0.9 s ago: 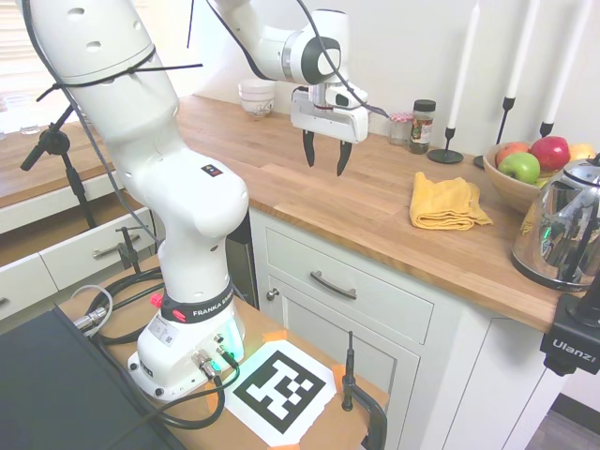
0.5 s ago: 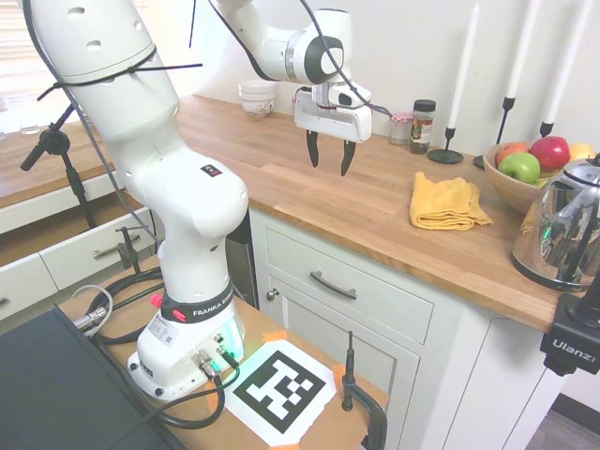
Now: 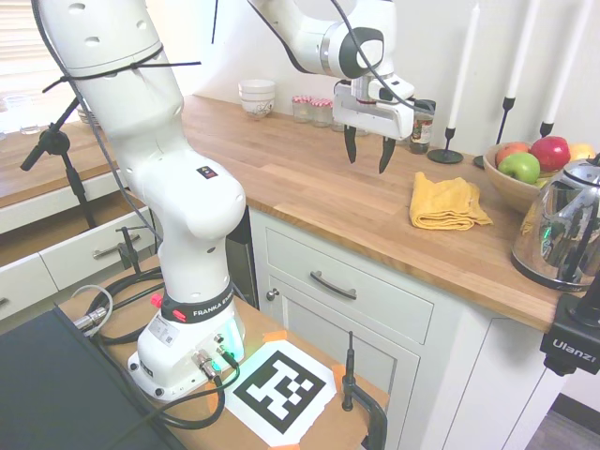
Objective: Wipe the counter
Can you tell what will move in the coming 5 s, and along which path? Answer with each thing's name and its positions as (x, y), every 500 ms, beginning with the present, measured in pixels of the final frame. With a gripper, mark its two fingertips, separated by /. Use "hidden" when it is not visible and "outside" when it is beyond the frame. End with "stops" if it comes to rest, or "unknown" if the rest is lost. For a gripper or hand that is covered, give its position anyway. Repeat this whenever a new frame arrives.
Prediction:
yellow cloth: (445, 203) (445, 203) (445, 203) (445, 203) (445, 203) (445, 203) (442, 201) (442, 200) (429, 193) (390, 177) (346, 166)
gripper: (381, 168)/(356, 158) (426, 176)/(397, 166) (456, 189)/(426, 177) (460, 205)/(430, 192) (457, 215)/(428, 201) (457, 215)/(428, 201) (448, 210)/(431, 202) (441, 206)/(437, 204) (428, 197)/(425, 196) (391, 181)/(389, 181) (347, 169)/(345, 168)

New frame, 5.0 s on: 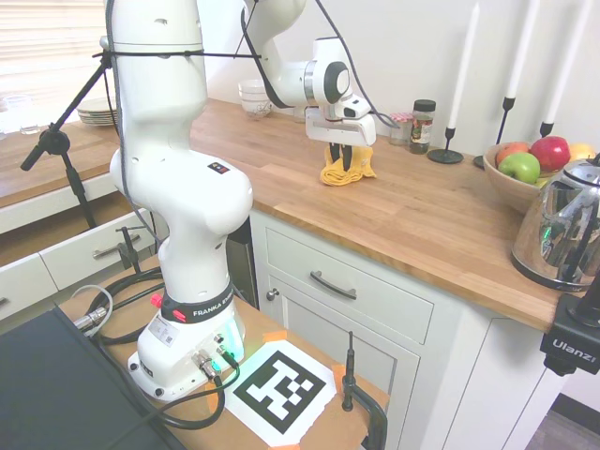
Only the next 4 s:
yellow cloth: (346, 166) (324, 161) (334, 165) (372, 176) (410, 188) (423, 192) (428, 195) stops
gripper: (347, 169)/(345, 168) (319, 163)/(317, 163) (333, 166)/(331, 165) (377, 179)/(375, 178) (416, 195)/(413, 194) (420, 196)/(418, 195) (429, 201)/(427, 200) (429, 201)/(427, 199) (436, 202)/(423, 194)

